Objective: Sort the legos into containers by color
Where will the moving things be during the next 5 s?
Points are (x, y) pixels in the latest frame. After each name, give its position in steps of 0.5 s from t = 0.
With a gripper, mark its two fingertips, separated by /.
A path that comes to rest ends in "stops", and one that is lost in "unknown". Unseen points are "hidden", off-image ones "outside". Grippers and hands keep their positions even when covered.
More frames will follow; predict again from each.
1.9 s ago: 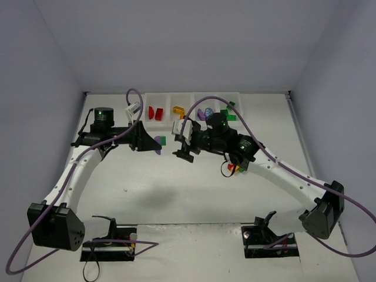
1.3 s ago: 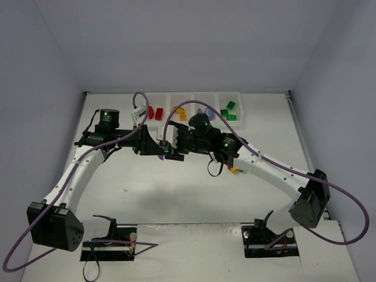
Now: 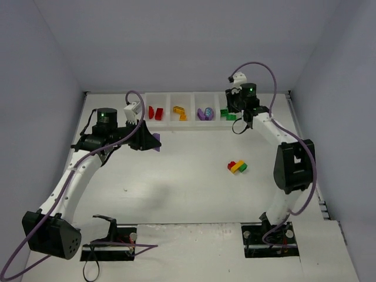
purple rectangular brick: (156, 142) (159, 136) (157, 137) (158, 138) (161, 139) hidden hidden (187, 118) hidden (204, 106) (204, 106)
robot's left gripper: (156, 143)/(160, 144) (159, 136)/(163, 137) (158, 141)/(163, 144) (156, 138)/(160, 143) (159, 139)/(163, 144) (162, 138)/(166, 143) (157, 132)/(169, 146) (146, 144)/(162, 152) (144, 152)/(159, 158) (151, 149)/(166, 154) (154, 151)/(169, 156)
robot's right gripper: (229, 104)/(235, 102) (224, 101)/(235, 100) (208, 98)/(219, 96) (170, 128)/(178, 121) (162, 136)/(169, 130) (159, 140)/(165, 136) (163, 136)/(165, 135) (193, 107)/(196, 105) (196, 107)/(208, 102) (227, 129)/(240, 125) (234, 153)/(245, 150)

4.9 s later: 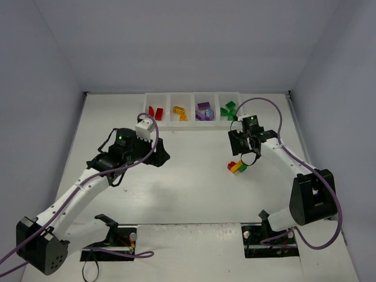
small green brick: (243, 168) (243, 168) (239, 167) (232, 164) (208, 162) (189, 160) (188, 160) (188, 160) (188, 160) (189, 159) hidden
long yellow brick: (237, 167) (237, 167) (233, 166) (226, 164) (203, 163) (184, 163) (183, 163) (183, 163) (184, 162) (184, 162) hidden
red flower-shaped brick: (231, 166) (231, 166) (227, 165) (220, 164) (197, 164) (178, 164) (177, 164) (177, 164) hidden hidden hidden
robot's left gripper: (154, 151)/(169, 156) (154, 150)/(169, 156) (154, 151)/(168, 156) (154, 151)/(168, 156) (144, 152)/(160, 156) (136, 159)/(153, 161) (154, 152)/(166, 163) (172, 149)/(176, 163) (179, 155)/(181, 169) (181, 155)/(182, 168) (181, 157)/(181, 170)
robot's right gripper: (234, 152)/(245, 149) (229, 159)/(240, 154) (224, 165)/(234, 159) (226, 166)/(231, 163) (185, 163)/(189, 158) (174, 165)/(179, 156) (203, 157)/(210, 148) (212, 163)/(219, 155) (218, 160)/(226, 153) stops

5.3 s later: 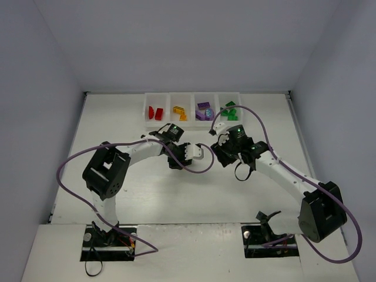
small green brick: hidden hidden hidden hidden hidden (190, 131) hidden hidden hidden (224, 118) hidden
robot's left gripper: (182, 161)/(182, 168) (178, 150)/(181, 159) (175, 139)/(179, 148) (175, 136)/(181, 144) (174, 137)/(180, 145) (176, 139)/(183, 146) (175, 144)/(181, 150) (174, 142)/(180, 149) stops
robot's right gripper: (219, 159)/(227, 153) (220, 146)/(226, 142) (199, 124)/(208, 122) (178, 131)/(188, 130) (177, 130)/(182, 130) (182, 131)/(187, 131) (207, 116)/(213, 116) (230, 102)/(236, 104) (221, 104)/(234, 106) (187, 118)/(199, 116) (175, 137)/(186, 135)

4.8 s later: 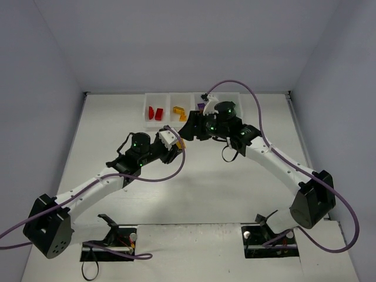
long yellow brick: (180, 142) (179, 140) (178, 139) (178, 139) (178, 140) (179, 140) (179, 140) (181, 132) (183, 113) (183, 109) (185, 109)
robot's left gripper: (175, 141)/(181, 148) (175, 140)/(181, 147) (175, 140)/(181, 147) (174, 140)/(181, 148) (173, 139)/(180, 148) (173, 140)/(180, 150) (175, 143)/(179, 149) (172, 143)/(176, 149) (163, 144)/(168, 148) (154, 147)/(160, 150) (150, 126)/(156, 127)
robot's right gripper: (178, 134)/(189, 132) (177, 140)/(187, 139) (175, 142)/(182, 141) (174, 143)/(179, 142) (174, 144)/(179, 143) (174, 143)/(179, 142) (175, 142)/(180, 141) (184, 135)/(189, 135) (185, 116)/(190, 116) (177, 110)/(187, 108) (182, 105)/(196, 101)

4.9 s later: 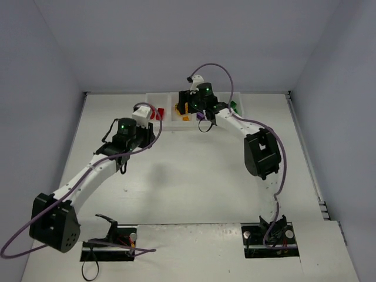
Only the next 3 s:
robot's left gripper: (147, 135)/(154, 137) (155, 109)/(161, 110) (155, 99)/(166, 102) (133, 94)/(151, 95) (95, 135)/(119, 133) (88, 154)/(112, 148) (87, 154)/(110, 147)
robot's right gripper: (178, 108)/(190, 104) (201, 117)/(216, 113) (211, 136)/(228, 132) (223, 132)/(246, 129) (245, 125)/(272, 125) (250, 131)/(278, 130) (254, 136)/(282, 134)

